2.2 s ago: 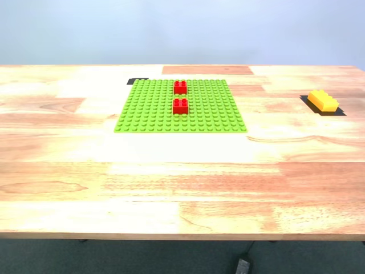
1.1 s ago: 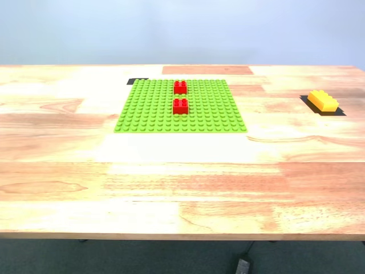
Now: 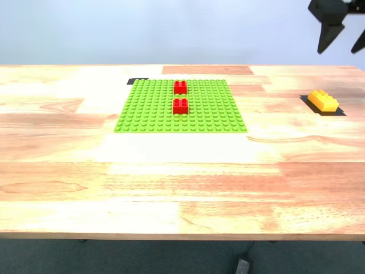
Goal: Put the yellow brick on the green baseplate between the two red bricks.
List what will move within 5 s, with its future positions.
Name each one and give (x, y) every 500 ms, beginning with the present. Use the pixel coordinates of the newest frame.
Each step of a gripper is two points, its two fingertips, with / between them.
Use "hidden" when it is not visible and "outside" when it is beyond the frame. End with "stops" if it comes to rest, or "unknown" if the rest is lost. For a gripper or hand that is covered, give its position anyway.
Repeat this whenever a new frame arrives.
yellow brick: (323, 101) (323, 101) (324, 101) (324, 102) (322, 84) (275, 37) (222, 39) (185, 74) (181, 90) (180, 93) (180, 96)
black robot gripper: (319, 54)/(353, 53) (313, 100)/(343, 100) (311, 102)/(337, 99) (310, 103)/(331, 98) (308, 86)/(327, 80) (262, 39)/(278, 33) (212, 43)/(222, 37) (177, 81)/(182, 74) (175, 98)/(178, 89) (173, 101)/(177, 93) (173, 104)/(177, 96)

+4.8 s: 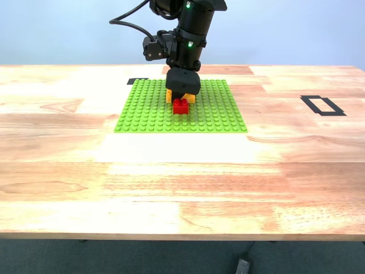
black robot gripper: (173, 104)/(177, 95) (173, 104)/(177, 96) (172, 102)/(176, 94) (171, 97)/(176, 87) (173, 92)/(177, 84) (178, 87)/(180, 83) (181, 87)/(183, 84) (179, 93)/(181, 90) (179, 93)/(180, 90) (209, 24)/(211, 21) outside

